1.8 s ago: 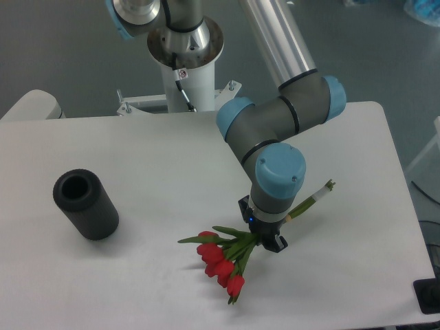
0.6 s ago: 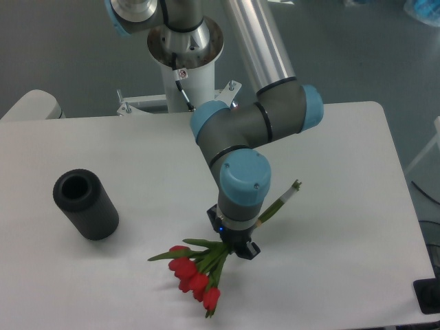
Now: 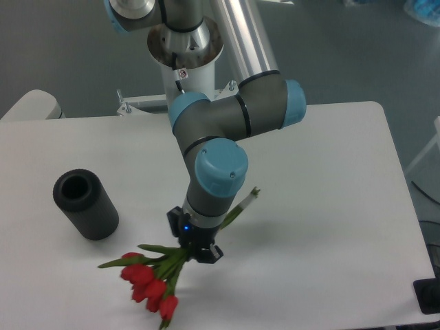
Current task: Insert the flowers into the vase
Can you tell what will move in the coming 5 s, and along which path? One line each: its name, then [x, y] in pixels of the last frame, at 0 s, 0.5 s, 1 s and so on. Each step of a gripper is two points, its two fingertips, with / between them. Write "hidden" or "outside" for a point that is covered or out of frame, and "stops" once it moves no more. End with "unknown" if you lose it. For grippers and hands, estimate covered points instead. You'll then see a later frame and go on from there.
red tulip bouquet: [173, 262] [121, 271] [83, 263] [57, 239] [42, 197] [27, 167] [15, 153] [14, 155] [17, 156] [22, 157] [29, 159]
gripper: [188, 256]/[184, 251] [139, 264]/[135, 260] [112, 264]/[108, 259] [79, 242]/[76, 235] [59, 201]/[57, 194] [37, 172]/[35, 164] [10, 165]/[9, 157] [10, 167]/[9, 159] [13, 169]/[12, 161] [26, 174]/[25, 165] [35, 178]/[33, 168]

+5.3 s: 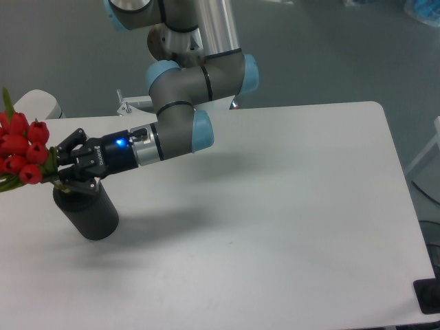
red tulip bouquet: [33, 161] [46, 168] [73, 172] [74, 181] [55, 172] [63, 178] [67, 178] stops
gripper: [40, 181]/[38, 168] [56, 190]/[52, 175] [75, 197]/[68, 176] [93, 205]/[80, 168] [97, 205]/[83, 166] [130, 208]/[111, 172] [172, 219]/[146, 183] [240, 246]/[208, 214] [287, 255]/[255, 228] [304, 254]/[273, 226] [304, 250]/[280, 217]

